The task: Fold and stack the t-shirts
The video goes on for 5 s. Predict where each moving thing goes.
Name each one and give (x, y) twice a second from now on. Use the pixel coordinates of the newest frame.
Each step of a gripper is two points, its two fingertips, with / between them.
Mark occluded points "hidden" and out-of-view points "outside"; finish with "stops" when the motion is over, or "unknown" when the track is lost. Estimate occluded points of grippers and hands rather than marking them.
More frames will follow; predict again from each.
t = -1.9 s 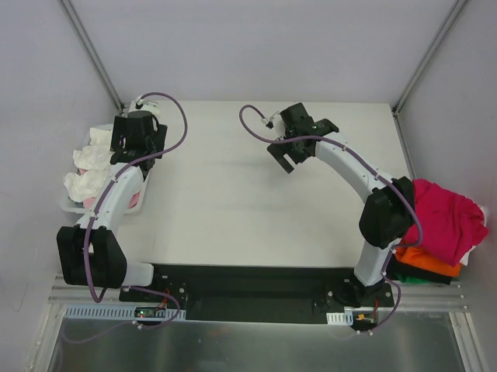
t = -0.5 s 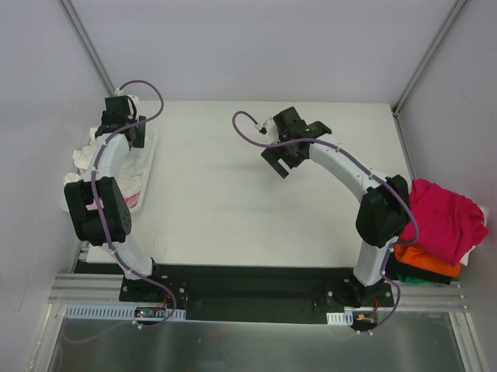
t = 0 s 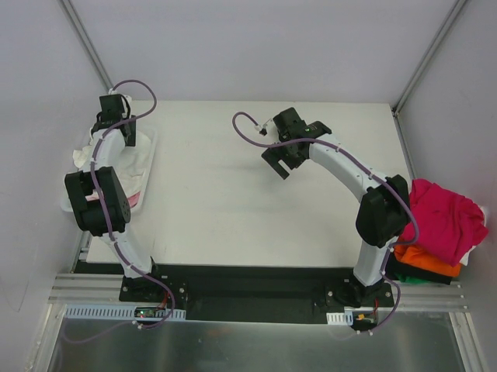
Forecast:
white t-shirt with rose print: (107, 164) (107, 164) (111, 157) (120, 139) (144, 120) (163, 114) (188, 139) (216, 149) (226, 154) (229, 158) (229, 159)
robot's left gripper: (110, 141)/(126, 142) (119, 143)/(120, 143) (136, 110)/(137, 110) (156, 47)/(157, 47) (168, 24)/(169, 24) outside outside (199, 30)/(199, 30) (204, 62)/(217, 64) (183, 119)/(208, 130) (164, 162)/(188, 176)
robot's right gripper: (283, 174)/(301, 157) (282, 176)/(300, 158) (279, 183)/(295, 165) (283, 179)/(301, 162) (289, 169)/(309, 153) (296, 166)/(316, 151) (300, 166)/(321, 152) (302, 172)/(323, 158) (302, 175)/(322, 162) (286, 196)/(300, 175) (271, 199)/(282, 178)

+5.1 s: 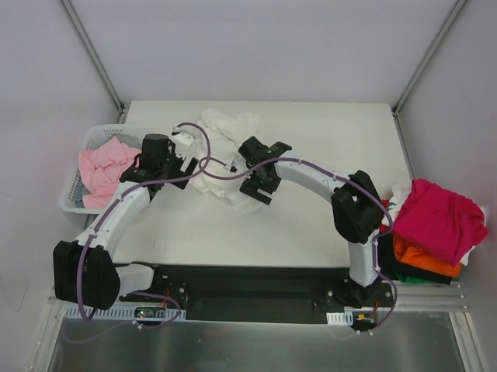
white t-shirt with rose print: (229, 159) (229, 159) (229, 159) (230, 158) (233, 156) (240, 153) (258, 151) (277, 150) (291, 153) (296, 157) (296, 157)
robot's left gripper: (160, 162)/(185, 176) (146, 158)/(172, 168) (143, 158)/(169, 167) (145, 163)/(171, 172) (169, 175)/(192, 186) (178, 179)/(199, 189) (179, 176)/(199, 186) (192, 170)/(212, 182) (231, 172)/(247, 188) (265, 186)/(278, 204) (269, 189)/(285, 205)
robot's right gripper: (267, 201)/(277, 180) (258, 209)/(264, 191) (257, 208)/(261, 195) (261, 199)/(261, 199) (281, 183)/(281, 183) (295, 162)/(295, 162) (317, 117)/(317, 117) (350, 85)/(350, 85) (355, 94)/(355, 94) (346, 114)/(346, 114) (346, 116)/(346, 116)

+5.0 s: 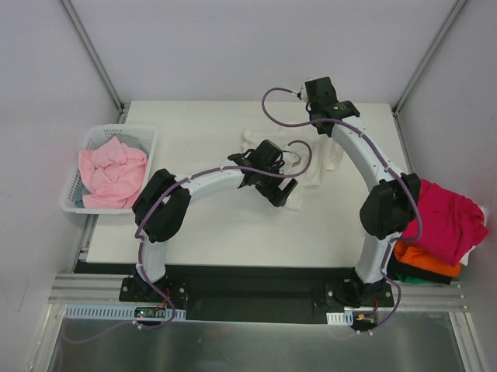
white t-shirt with rose print: (296, 157) (296, 158) (296, 158) (296, 158) (296, 158) (290, 151) (284, 143) (277, 136) (274, 128) (274, 118) (268, 117)
robot's left gripper: (269, 189)/(285, 205) (275, 193)/(295, 202) (276, 196)/(293, 203) (279, 202)/(289, 206) (285, 202)/(286, 202) (265, 187)/(265, 187) (221, 134)/(221, 134) (190, 108)/(190, 108) (179, 84)/(180, 84) (164, 54)/(165, 55) (141, 39)/(142, 39)
robot's right gripper: (346, 116)/(346, 116) (346, 125)/(346, 125) (346, 125)/(346, 125) (346, 128)/(346, 128) (346, 130)/(346, 130) (349, 129)/(349, 129) (366, 105)/(366, 105) (377, 82)/(377, 82) (385, 73)/(385, 73) (412, 57)/(412, 57) (423, 53)/(423, 53)

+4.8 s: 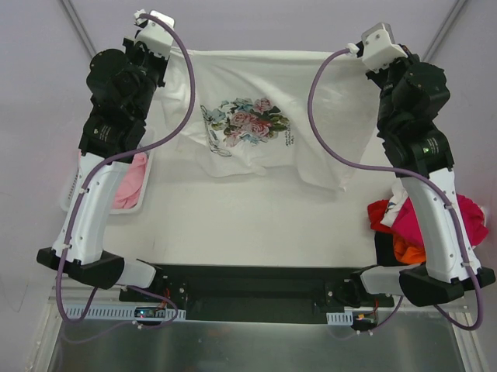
white t-shirt with rose print: (270, 113) (265, 121) (260, 130) (255, 138) (256, 146) (256, 151) (256, 157) (253, 165) (246, 174) (244, 181) (251, 182)
robot's left gripper: (152, 44)/(153, 44) (126, 46)/(127, 46) (116, 66)/(117, 67) (83, 83)/(84, 83) (80, 86)/(81, 86) (98, 80)/(99, 80) (91, 90)/(92, 90) (96, 95)/(97, 96) (56, 107)/(57, 107) (75, 109)/(76, 110) (120, 88)/(120, 88)
robot's right gripper: (415, 54)/(415, 54) (442, 55)/(442, 55) (450, 70)/(450, 70) (459, 81)/(459, 81) (462, 84)/(462, 84) (453, 88)/(453, 88) (450, 97)/(450, 97) (445, 110)/(445, 110) (450, 115)/(450, 115) (450, 120)/(450, 120) (415, 112)/(415, 112)

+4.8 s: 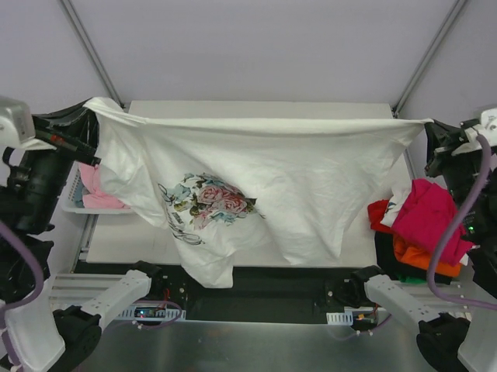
white t-shirt with rose print: (250, 184) (253, 178) (255, 171) (261, 161) (254, 171) (250, 176) stops
robot's left gripper: (99, 96)/(100, 96) (149, 91)/(150, 91) (167, 97)/(167, 97) (171, 89)/(171, 89) (169, 77)/(179, 80) (159, 78)/(188, 85) (199, 142)/(222, 162) (204, 184)/(220, 207) (207, 186)/(221, 210) (211, 185)/(224, 208) (211, 185)/(225, 207)
robot's right gripper: (428, 118)/(428, 118) (396, 109)/(396, 109) (379, 108)/(379, 108) (374, 90)/(374, 90) (359, 89)/(368, 84) (355, 97)/(370, 89) (339, 166)/(356, 153) (329, 197)/(346, 182) (327, 200)/(340, 189) (325, 190)/(333, 182) (330, 188)/(330, 188)

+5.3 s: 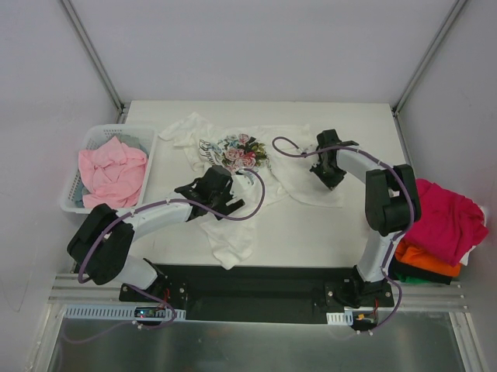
white t-shirt with rose print: (248, 176) (250, 175) (251, 174) (253, 172) (258, 171) stops
robot's left gripper: (212, 184)/(225, 206) (211, 183)/(224, 205) (212, 190)/(225, 211) (214, 189)/(227, 210) (214, 189)/(227, 209) (214, 189)/(228, 209) (214, 188)/(228, 209) (212, 188)/(226, 210) (217, 177)/(232, 200) (213, 199)/(225, 223) (216, 201)/(229, 224)
robot's right gripper: (331, 188)/(331, 188) (337, 175)/(337, 175) (338, 174)/(338, 174) (345, 166)/(345, 166) (357, 157)/(357, 157) (359, 148)/(359, 148) (358, 142)/(361, 138) (356, 154)/(368, 143) (358, 167)/(372, 157) (353, 179)/(368, 167) (348, 179)/(364, 167)

